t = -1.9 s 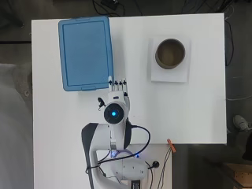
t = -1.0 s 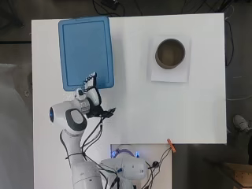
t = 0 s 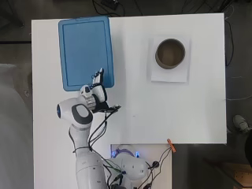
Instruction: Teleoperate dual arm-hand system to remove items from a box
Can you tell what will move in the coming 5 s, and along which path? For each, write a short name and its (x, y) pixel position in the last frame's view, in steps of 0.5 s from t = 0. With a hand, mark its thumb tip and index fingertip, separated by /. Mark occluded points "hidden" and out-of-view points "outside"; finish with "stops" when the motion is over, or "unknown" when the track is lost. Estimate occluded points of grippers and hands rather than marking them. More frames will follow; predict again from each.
blue plastic box lid: (86, 54) (86, 50) (86, 48) (87, 50) (86, 49) (82, 48) (90, 43) (106, 35) (122, 28) (128, 24) (128, 24)
white five-fingered robot hand: (87, 91)/(93, 76) (87, 87)/(94, 72) (87, 85)/(94, 71) (87, 85)/(92, 71) (89, 82)/(96, 69) (86, 82)/(91, 69) (85, 77)/(89, 65) (87, 70)/(93, 59) (89, 62)/(96, 52) (90, 62)/(95, 53) (87, 62)/(91, 54)

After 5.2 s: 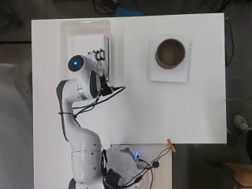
white five-fingered robot hand: (85, 61)/(89, 52) (93, 63)/(99, 54) (85, 56)/(89, 49) (82, 62)/(87, 55) (98, 61)/(104, 54) (132, 57)/(137, 47) (155, 55)/(162, 46) (179, 53)/(187, 45) (170, 53)/(177, 46) (172, 54)/(179, 47) (183, 52)/(191, 43)

